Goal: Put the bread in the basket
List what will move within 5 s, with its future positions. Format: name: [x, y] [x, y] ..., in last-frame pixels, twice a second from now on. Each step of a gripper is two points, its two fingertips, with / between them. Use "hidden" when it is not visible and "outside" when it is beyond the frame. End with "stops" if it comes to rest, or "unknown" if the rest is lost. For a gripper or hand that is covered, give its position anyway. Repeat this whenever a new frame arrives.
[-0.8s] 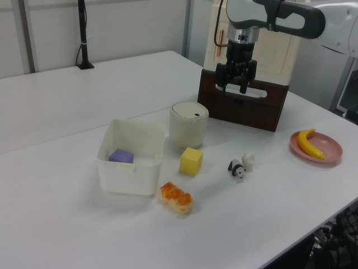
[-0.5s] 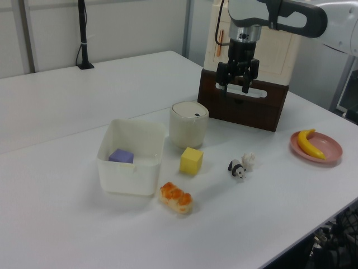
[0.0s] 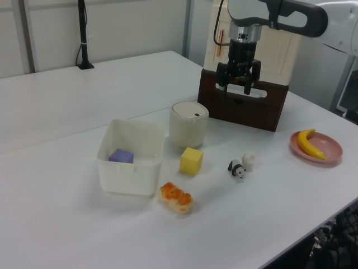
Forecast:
orange-topped bread roll: [176, 198] [176, 198] [176, 198] [176, 198] [176, 198] [176, 198] [176, 198] [176, 198] [178, 197] [184, 182] [177, 142]
gripper: [246, 94]/[224, 98] [246, 96]/[224, 99] [238, 99]/[216, 105] [238, 98]/[216, 104] [232, 94]/[211, 99] [217, 125]/[199, 134] [196, 169]/[180, 181] [192, 187]/[176, 203] [193, 192]/[179, 206] [196, 191]/[192, 195] [193, 128]/[188, 130]

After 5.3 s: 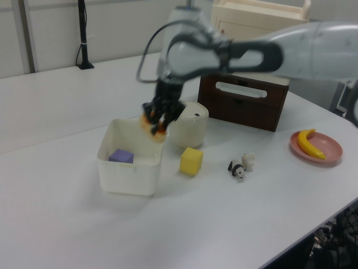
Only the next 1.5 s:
orange-topped bread roll: [153, 127] [139, 160] [147, 168] [148, 169]
gripper: [160, 134]/[152, 135] [155, 141]/[128, 141] [197, 123]/[173, 130] [230, 106]/[206, 113]

